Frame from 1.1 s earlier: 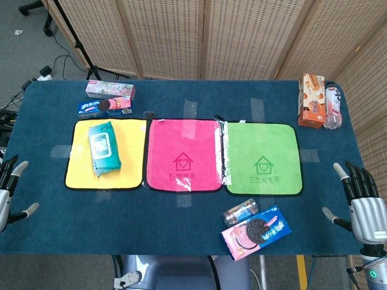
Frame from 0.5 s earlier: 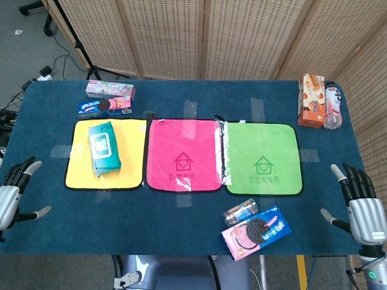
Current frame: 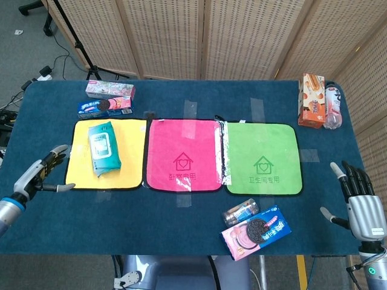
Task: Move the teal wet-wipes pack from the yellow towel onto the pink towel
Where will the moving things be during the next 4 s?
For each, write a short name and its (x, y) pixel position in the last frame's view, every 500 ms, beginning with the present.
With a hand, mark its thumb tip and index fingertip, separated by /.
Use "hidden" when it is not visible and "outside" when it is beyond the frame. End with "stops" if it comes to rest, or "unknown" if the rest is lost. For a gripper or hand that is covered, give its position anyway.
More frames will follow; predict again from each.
teal wet-wipes pack: (104, 149) (104, 149) (104, 149) (115, 150) (135, 154) (154, 157) (168, 158) (176, 159) (175, 159)
left robot hand: (74, 185)/(67, 146) (88, 161)/(79, 134) (97, 156)/(85, 134) (117, 153)/(104, 130) (140, 156)/(125, 132) (160, 155)/(145, 132) (176, 157)/(160, 133) (168, 159)/(153, 130) (107, 163)/(95, 120)
right robot hand: (321, 208)/(331, 163) (323, 205)/(334, 161) (323, 204)/(334, 159) (325, 204)/(336, 159) (326, 204)/(339, 158) (327, 203)/(340, 157) (328, 202)/(341, 156) (328, 202)/(342, 156) (324, 204)/(335, 159)

